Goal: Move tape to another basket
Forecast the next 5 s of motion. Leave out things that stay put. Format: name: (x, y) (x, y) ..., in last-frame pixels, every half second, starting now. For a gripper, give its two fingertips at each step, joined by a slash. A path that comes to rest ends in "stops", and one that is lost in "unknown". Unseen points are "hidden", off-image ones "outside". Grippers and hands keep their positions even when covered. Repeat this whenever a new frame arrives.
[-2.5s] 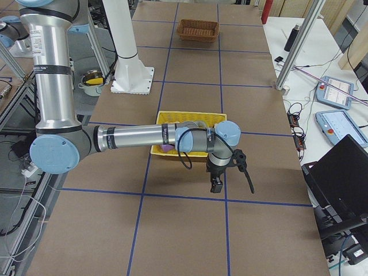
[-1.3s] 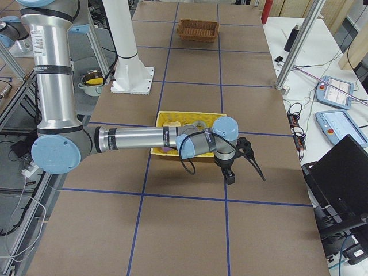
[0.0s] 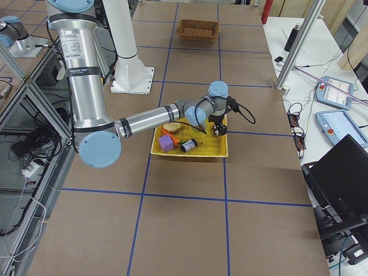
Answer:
yellow tape roll: (201, 131) (201, 131) (201, 131) (201, 131) (205, 128) (215, 117) (222, 103) (223, 83) (222, 64) (221, 56) (220, 48)
robot's left gripper: outside outside outside outside outside outside outside outside (235, 5)/(229, 9) (228, 15)/(222, 16) (222, 23)/(214, 21)
robot's right gripper: (211, 122)/(220, 134) (202, 126)/(210, 137) (200, 129)/(207, 139) (202, 133)/(205, 137) (208, 132)/(210, 134) (220, 119)/(222, 122) (229, 100)/(231, 102) (228, 81)/(229, 84) (224, 68)/(226, 70) (223, 59)/(224, 62) (224, 50)/(225, 52)

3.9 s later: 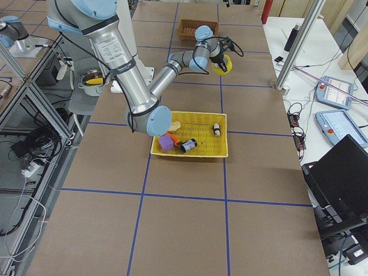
yellow tape roll: (222, 64) (221, 57) (220, 49) (218, 42) (215, 39) (211, 36) stops
robot's left gripper: (235, 3)/(229, 8) (229, 14)/(222, 15) (222, 22)/(215, 21) (220, 26)/(212, 24) (219, 28)/(211, 25) (219, 28)/(211, 25) (218, 29)/(210, 26) (216, 31)/(209, 28) (214, 32)/(209, 30) stops
robot's right gripper: (225, 69)/(226, 71) (223, 60)/(224, 62) (225, 51)/(226, 53) (219, 46)/(220, 48) (214, 43)/(215, 45) (213, 39)/(214, 42) (212, 39)/(214, 41) (212, 38)/(213, 40) (212, 37)/(213, 40) (207, 33)/(212, 42) (203, 32)/(208, 43)

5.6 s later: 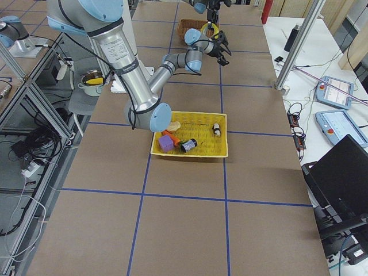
yellow tape roll: (209, 32) (209, 27) (210, 21) (209, 17) (205, 19) (201, 22) (200, 24) (201, 25) (203, 26) stops
robot's left gripper: (213, 32)/(210, 30) (214, 28)/(213, 26) (216, 20)/(216, 18) (208, 16)/(208, 15) (201, 20)/(201, 18) (200, 22)/(200, 20) (201, 22)/(199, 20) (205, 18)/(204, 16) (219, 6)/(216, 4) outside outside
robot's right gripper: (222, 50)/(227, 61) (241, 75)/(245, 86) (247, 109)/(255, 121) (237, 143)/(247, 158) (229, 158)/(238, 176) (226, 163)/(234, 182) (225, 164)/(233, 183) (225, 164)/(233, 183) (225, 164)/(233, 183) (224, 167)/(231, 186) (215, 176)/(221, 197)

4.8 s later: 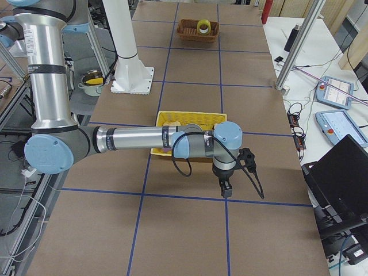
robot's right gripper: (218, 173)/(224, 193) (212, 179)/(217, 200) (208, 184)/(212, 204) (207, 185)/(211, 206) stops

